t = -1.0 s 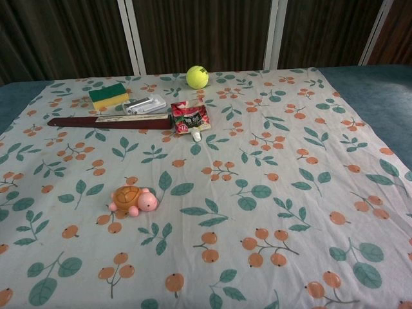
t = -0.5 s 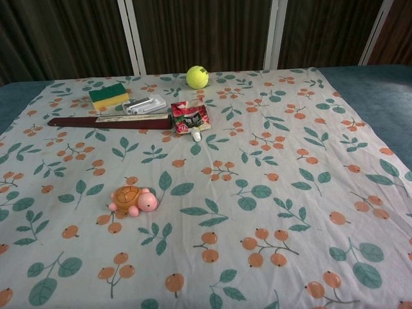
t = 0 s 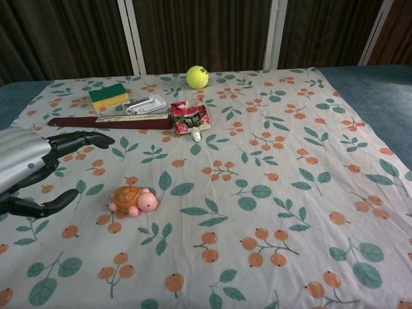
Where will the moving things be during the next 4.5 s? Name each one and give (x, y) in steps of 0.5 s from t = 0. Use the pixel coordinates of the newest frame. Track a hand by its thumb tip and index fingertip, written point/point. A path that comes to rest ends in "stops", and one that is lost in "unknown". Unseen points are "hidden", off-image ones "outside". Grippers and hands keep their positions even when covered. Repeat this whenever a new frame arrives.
pink toy turtle with brown shell: (133, 200) (133, 200) (133, 201) (130, 203) (133, 204) (138, 208) (134, 208) (132, 209) (140, 211) (142, 211)
left robot hand: (77, 191)/(114, 142) (111, 206)/(143, 171) (114, 210)/(137, 189) (119, 208)/(133, 193) (121, 208)/(140, 187) (122, 212)/(155, 172) (125, 214)/(142, 191) (127, 216)/(137, 200) (119, 213)/(152, 164) outside

